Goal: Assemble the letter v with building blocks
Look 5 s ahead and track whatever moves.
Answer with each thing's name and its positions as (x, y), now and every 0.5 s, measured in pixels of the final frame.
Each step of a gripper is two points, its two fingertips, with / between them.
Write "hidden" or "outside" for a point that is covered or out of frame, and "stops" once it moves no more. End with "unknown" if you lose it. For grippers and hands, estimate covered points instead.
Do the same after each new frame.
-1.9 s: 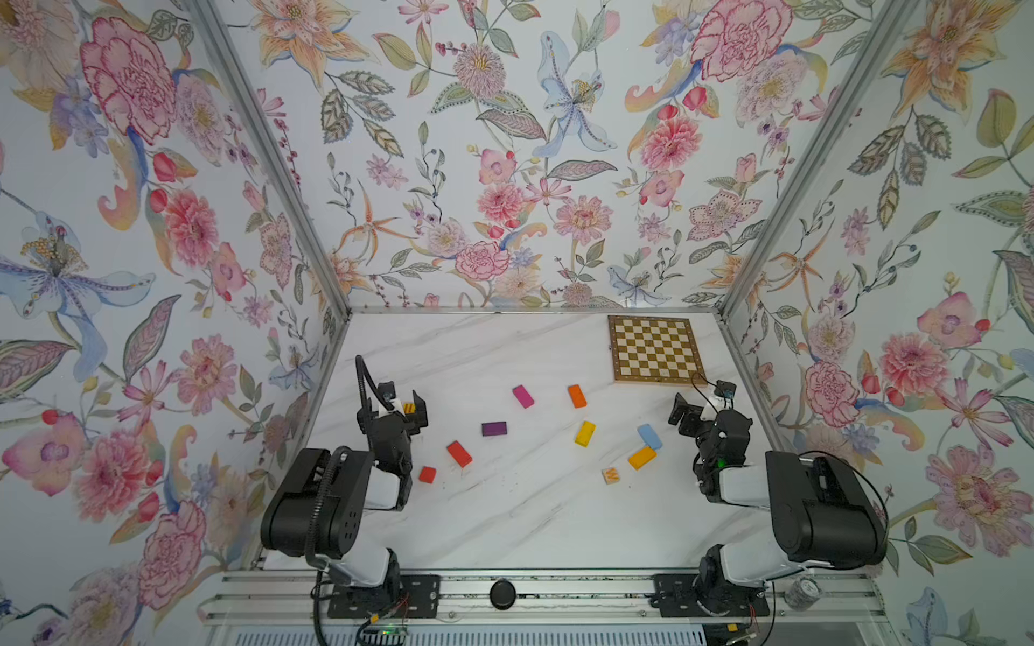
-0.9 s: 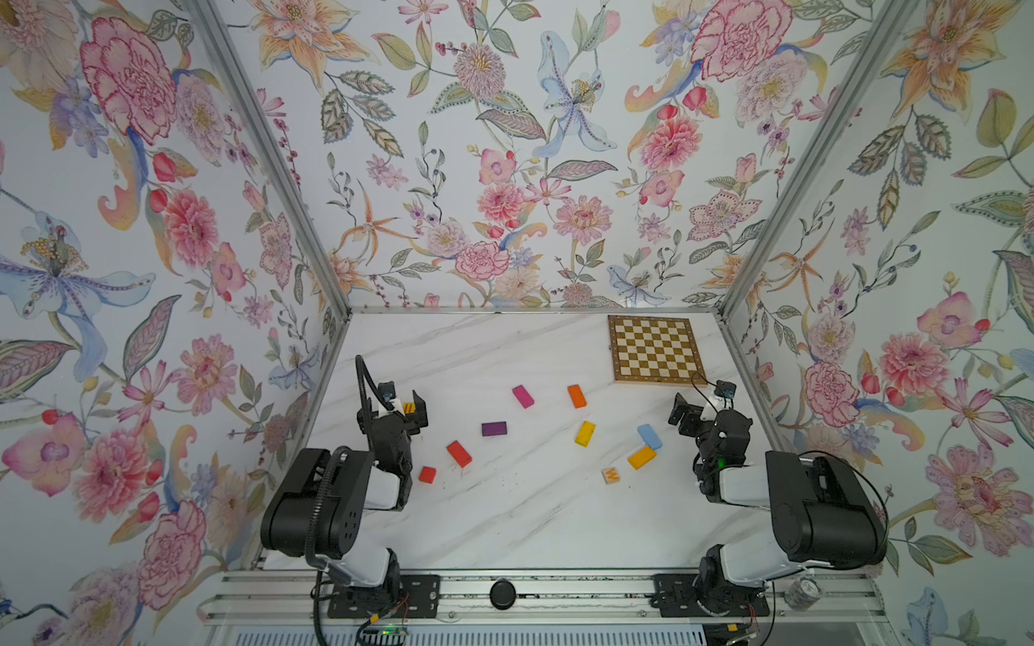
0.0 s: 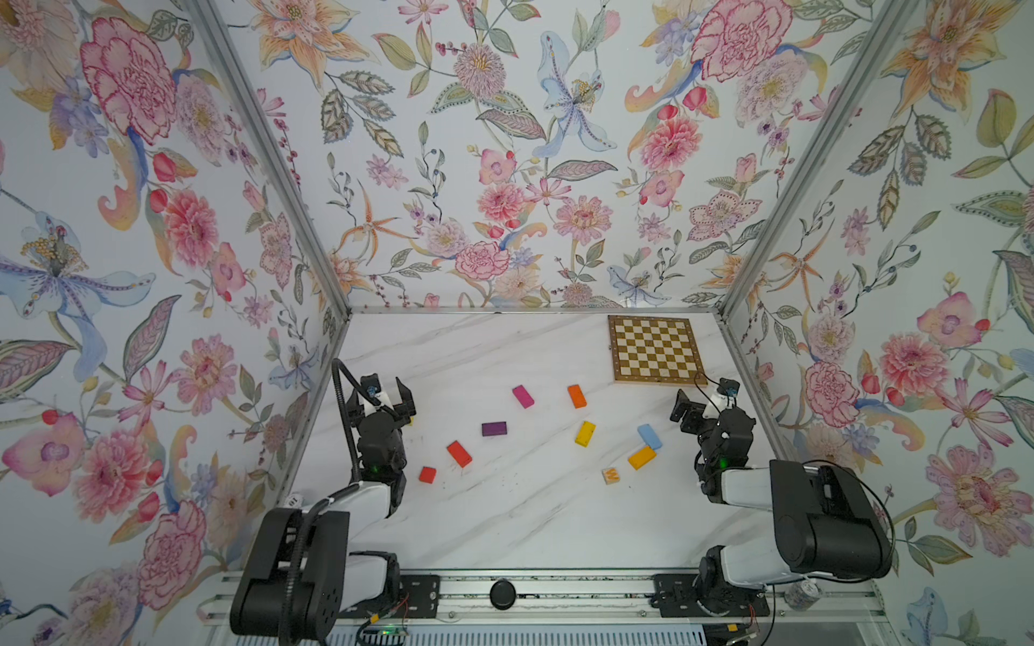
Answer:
yellow block with red stripes: (407, 413) (407, 413) (407, 413) (407, 413) (407, 413) (410, 413) (413, 413) (425, 381) (436, 373) (441, 372) (445, 372)
robot's left gripper: (357, 390)/(396, 380) (357, 366)/(397, 356) (377, 395)/(414, 384) (391, 410)/(420, 404) (394, 418)/(419, 411) (403, 418)/(418, 414) (409, 416)/(419, 412) (421, 376)/(431, 371) (433, 376)/(442, 371) stops
robot's right gripper: (680, 392)/(720, 400) (678, 368)/(720, 373) (622, 359)/(659, 358) (579, 365)/(611, 362) (568, 361)/(597, 361) (568, 361)/(595, 361) (568, 363)/(595, 364) (568, 365)/(594, 367) (568, 365)/(594, 368) stops

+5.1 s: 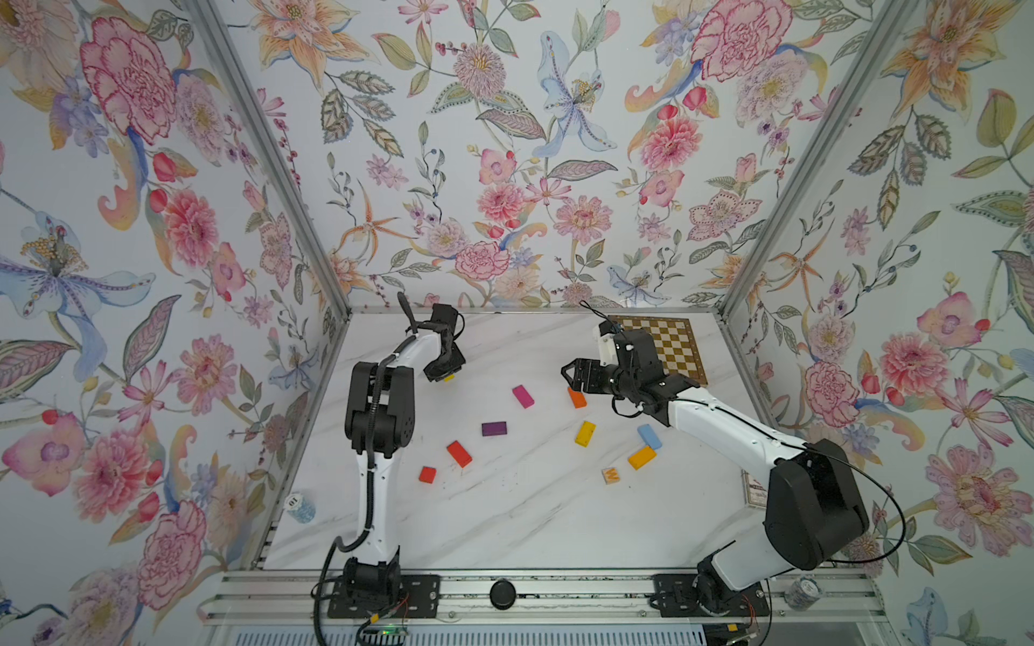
robot's left gripper: (443, 375)/(451, 370) (442, 375)/(455, 368) (439, 379)/(461, 366) (434, 354)/(457, 340) (417, 351)/(441, 339) (409, 364)/(435, 357) (403, 377)/(429, 370) stops
robot's right gripper: (562, 371)/(588, 373) (562, 371)/(587, 373) (560, 371)/(585, 373) (546, 362)/(575, 360) (522, 383)/(550, 370) (518, 411)/(541, 392) (509, 424)/(529, 403) (494, 432)/(512, 411) (492, 434)/(509, 414) stops

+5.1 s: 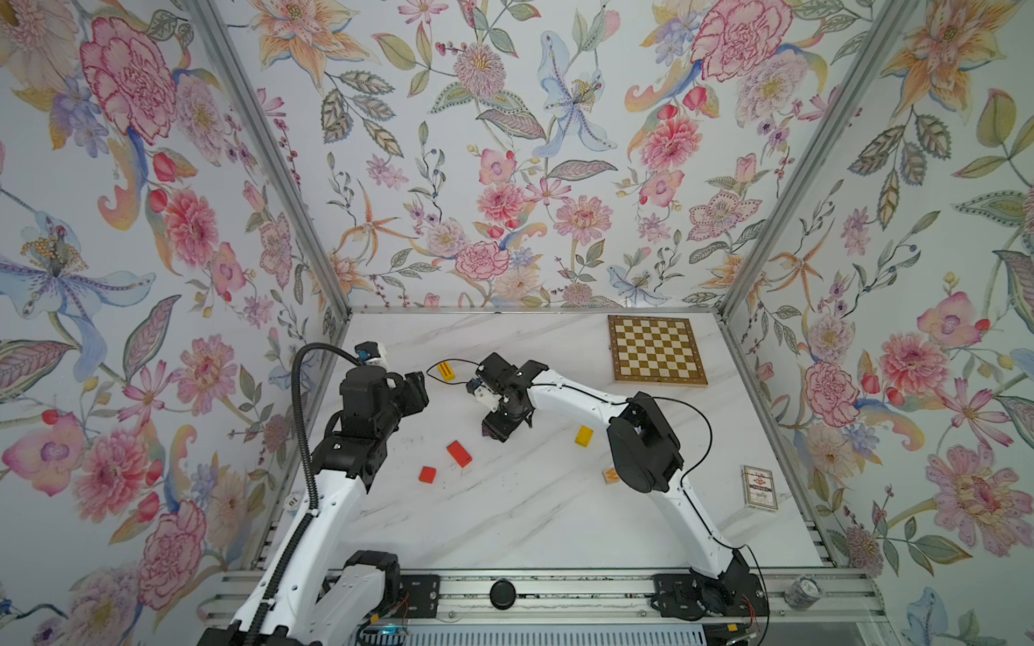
purple block: (494, 428) (493, 427) (489, 423) (484, 417) (483, 417) (480, 413) (473, 407) (465, 400) (461, 394) stops
robot's right gripper: (492, 437)/(507, 420) (494, 435)/(505, 423) (494, 434)/(503, 426) (483, 426)/(493, 418) (483, 429)/(496, 420) (480, 421)/(488, 416) (468, 410)/(476, 405) (460, 402)/(469, 397) (456, 394)/(466, 389) (452, 389)/(463, 385) (450, 386)/(467, 380)

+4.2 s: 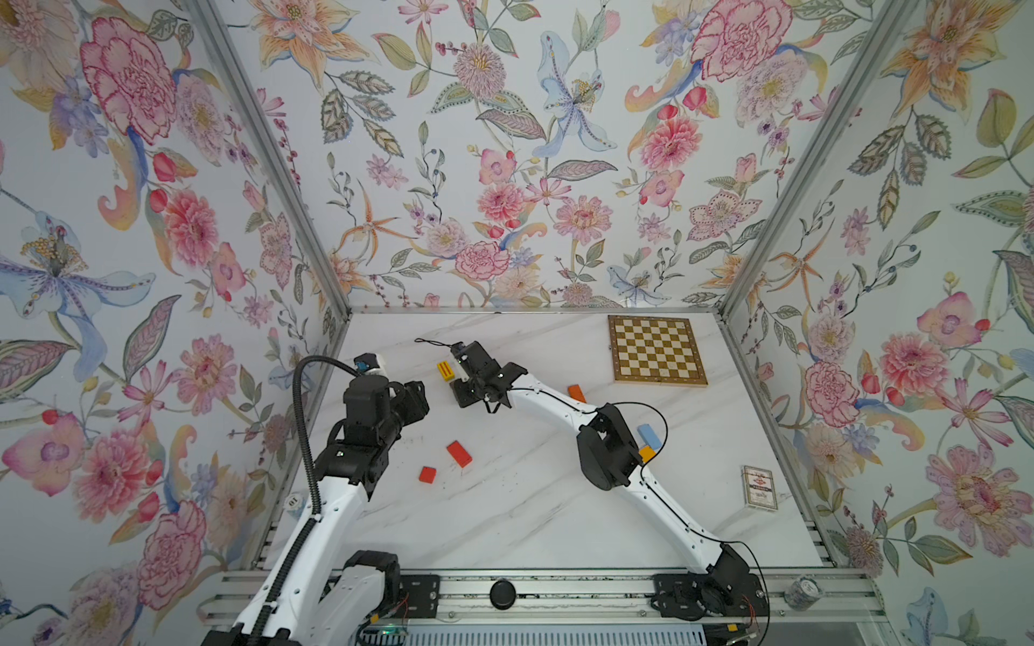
robot's left gripper: (398, 394)/(422, 385) (398, 397)/(422, 387) (403, 397)/(425, 388) (413, 397)/(431, 389) (421, 403)/(435, 395) stops
robot's right gripper: (454, 392)/(465, 387) (451, 388)/(463, 383) (451, 380)/(471, 374) (468, 363)/(471, 362) (477, 408)/(477, 408) (473, 407)/(473, 407) (470, 398)/(470, 398) (466, 398)/(466, 398) stops

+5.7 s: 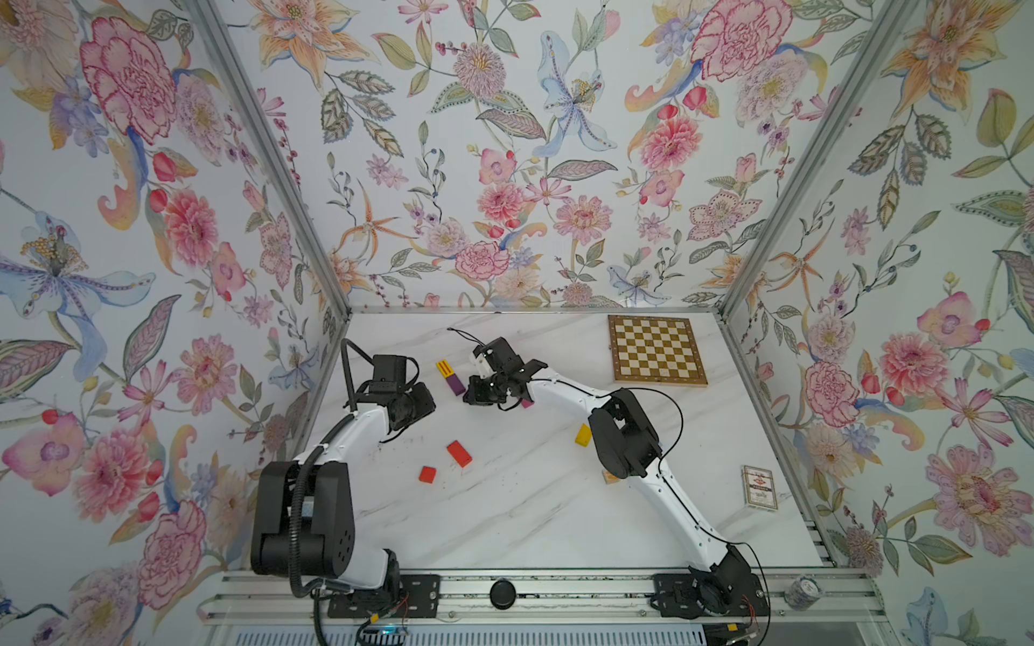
robot's left gripper: (420, 409)/(431, 402) (411, 429)/(432, 419) (414, 464)/(438, 456) (417, 475)/(441, 469) (420, 481)/(438, 477) (423, 478)/(436, 475) (425, 459)/(437, 456) (445, 424)/(456, 420) (464, 419)/(474, 413) (468, 407)/(478, 402) (467, 400)/(476, 395)
robot's right gripper: (463, 400)/(464, 400) (475, 406)/(477, 406) (480, 402)/(483, 401) (483, 406)/(485, 406) (483, 406)/(485, 406) (483, 406)/(485, 406) (484, 405)/(486, 405) (500, 381)/(502, 381) (519, 384)/(521, 384) (528, 388)/(530, 388) (531, 391)/(533, 392)

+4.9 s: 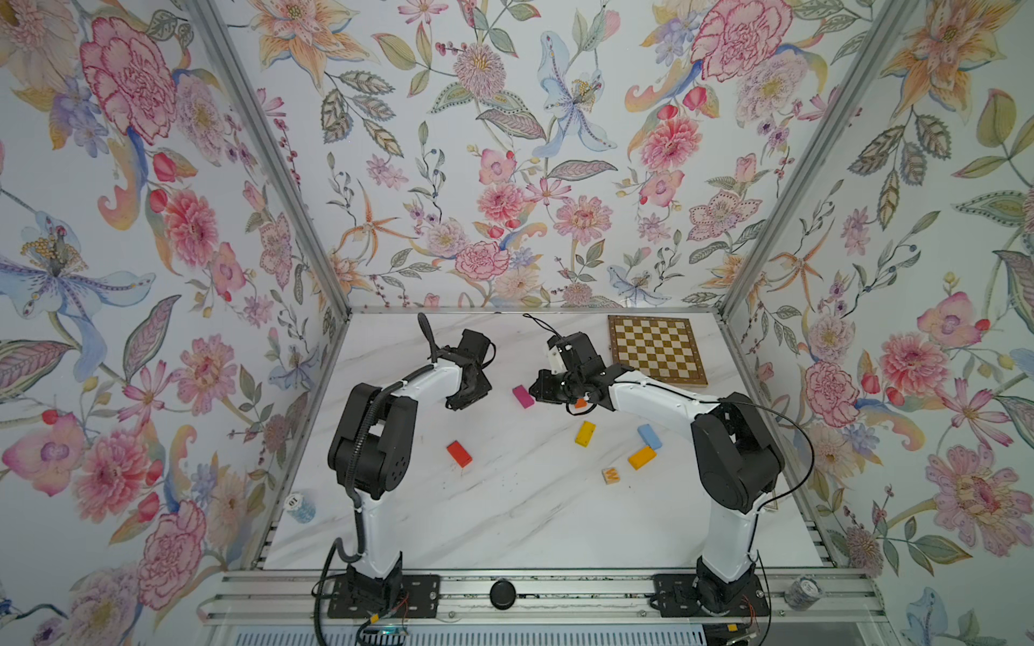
robot's left gripper: (467, 399)/(477, 393) (466, 404)/(475, 398) (465, 408)/(477, 401) (461, 409)/(482, 396) (453, 379)/(473, 364) (427, 404)/(440, 392) (420, 409)/(433, 397) stops
robot's right gripper: (530, 391)/(532, 391) (531, 392)/(534, 392) (532, 391)/(534, 391) (532, 391)/(534, 391) (515, 384)/(521, 385) (483, 400)/(489, 400) (471, 393)/(478, 394) (468, 395)/(475, 396) (467, 397)/(473, 398) (467, 394)/(475, 396) (477, 392)/(484, 394)

